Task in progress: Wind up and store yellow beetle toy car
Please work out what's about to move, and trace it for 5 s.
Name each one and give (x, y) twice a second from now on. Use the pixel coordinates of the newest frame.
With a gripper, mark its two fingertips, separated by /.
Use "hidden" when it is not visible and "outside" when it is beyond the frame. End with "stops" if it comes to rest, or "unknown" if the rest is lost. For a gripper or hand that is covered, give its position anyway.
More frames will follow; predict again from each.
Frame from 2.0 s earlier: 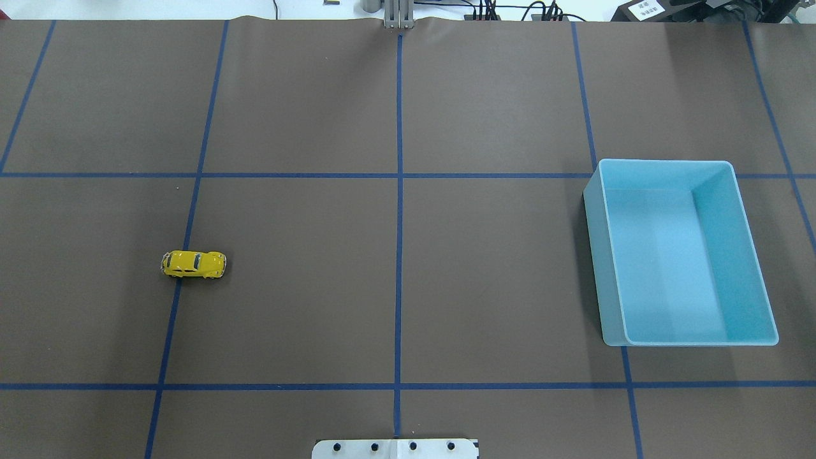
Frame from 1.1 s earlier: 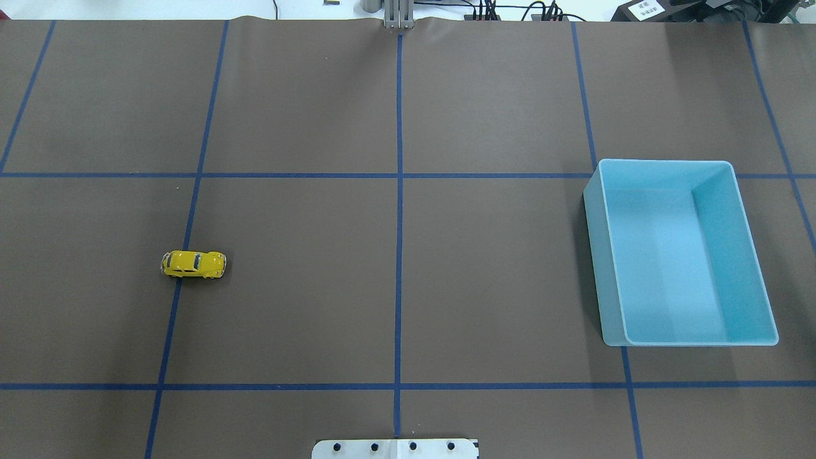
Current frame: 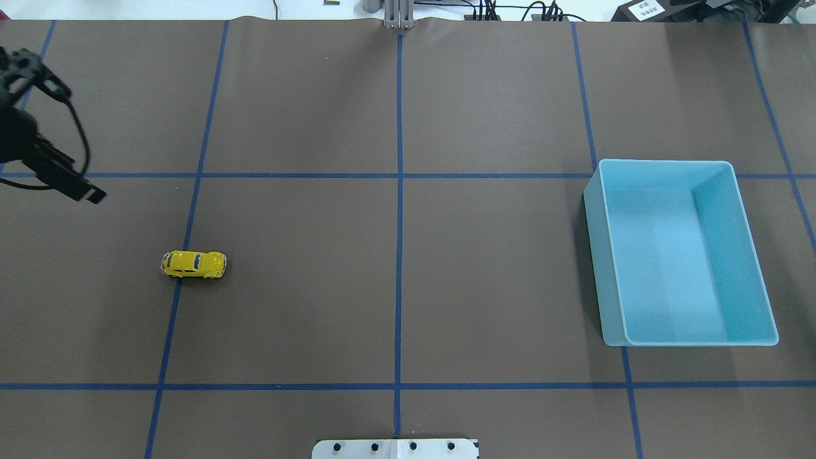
yellow beetle toy car: (194, 264) (194, 264) (194, 264) (194, 264) (194, 264) (194, 264) (194, 264) (195, 264) (200, 263) (214, 262) (218, 263)
robot's left gripper: (62, 165)/(92, 196) (176, 228)/(193, 270) (189, 231)/(182, 282) (195, 226)/(180, 274) (199, 227)/(188, 273) (207, 235)/(198, 278) (210, 242)/(201, 282) (209, 250)/(203, 277) (213, 249)/(207, 275) (234, 248)/(229, 274) (233, 251)/(227, 277)

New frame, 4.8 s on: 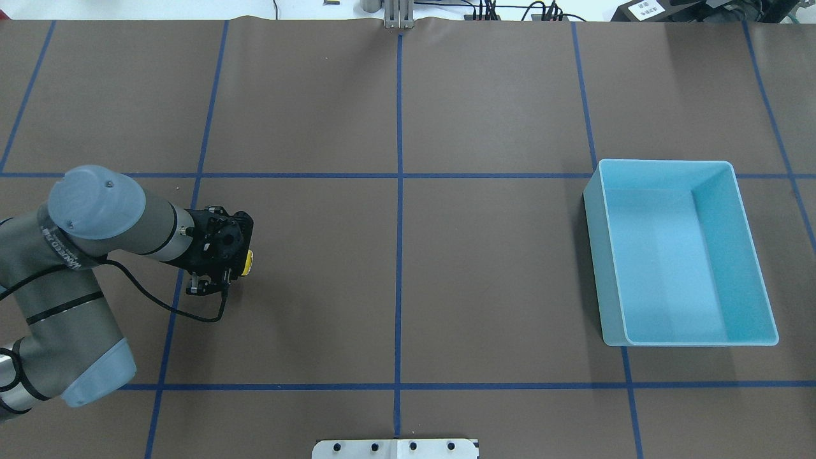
yellow beetle toy car: (222, 261) (214, 265) (210, 267) (207, 269) (203, 271) (198, 275) (191, 275) (183, 275) (176, 275) (170, 274) (164, 274)
robot's left gripper: (238, 248)/(233, 274) (229, 252)/(225, 278) (227, 254)/(223, 280) (222, 257)/(218, 282) (218, 260)/(213, 285) (213, 264)/(208, 288) (208, 266)/(203, 291) (202, 264)/(196, 289) (191, 264)/(185, 289) (186, 263)/(180, 288) (181, 263)/(175, 288)

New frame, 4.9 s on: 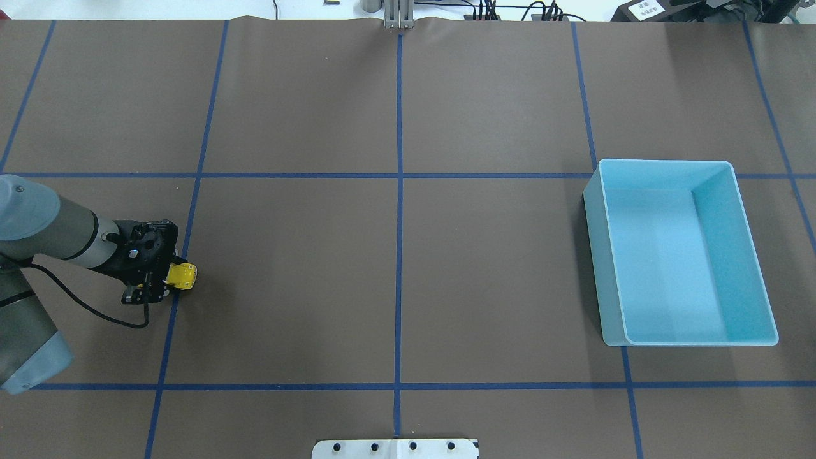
yellow beetle toy car: (166, 274) (158, 275) (152, 275) (149, 276) (142, 277) (139, 277) (156, 280) (272, 289) (470, 304) (563, 312) (561, 312)
robot's left gripper: (182, 264)/(176, 288) (175, 264)/(169, 288) (167, 265)/(161, 290) (164, 266)/(158, 290) (160, 266)/(153, 291) (156, 268)/(149, 292) (155, 264)/(146, 294) (130, 230)/(121, 276) (17, 176)/(27, 218) outside outside

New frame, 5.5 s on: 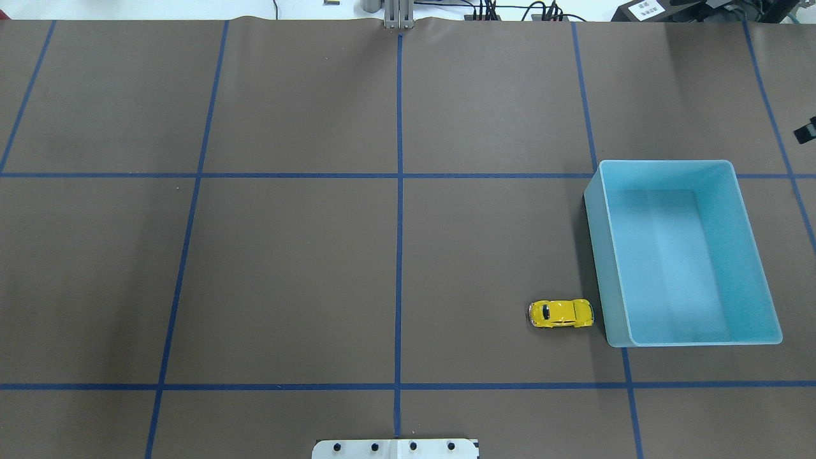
robot's right gripper: (801, 139)/outside (679, 186)/(710, 148) (653, 242)/(660, 187) (627, 282)/(622, 228) (596, 303)/(590, 251) (581, 327)/(575, 275) (573, 337)/(566, 287) (566, 336)/(560, 286) (570, 336)/(564, 287) (571, 338)/(564, 289) (564, 339)/(558, 293)

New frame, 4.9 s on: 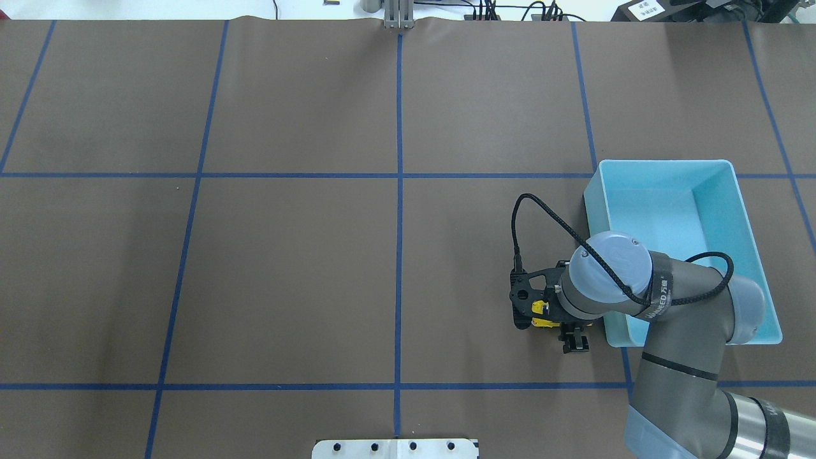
yellow beetle toy car: (561, 312) (560, 312) (562, 291) (571, 228) (641, 189) (670, 204) (669, 218) (656, 241) (653, 256) (646, 264) (646, 263)
robot's right gripper: (566, 339)/(560, 292) (556, 327)/(554, 304) (555, 307)/(554, 282) (568, 241)/(569, 214) (643, 202)/(637, 175) (671, 216)/(664, 191) (668, 229)/(662, 206) (656, 253)/(651, 231) (653, 267)/(649, 245) (651, 278)/(645, 250) (651, 283)/(642, 236)

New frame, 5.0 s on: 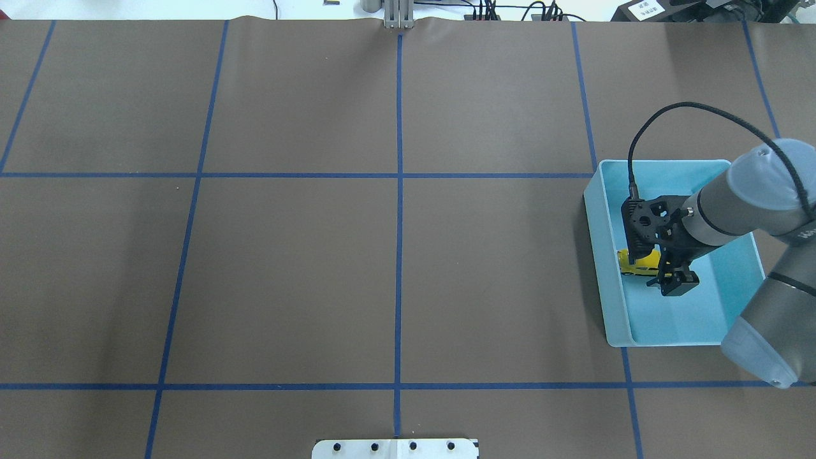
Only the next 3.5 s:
robot's right gripper: (652, 281)/(643, 233) (703, 211)/(707, 159) (785, 150)/outside outside outside outside outside outside

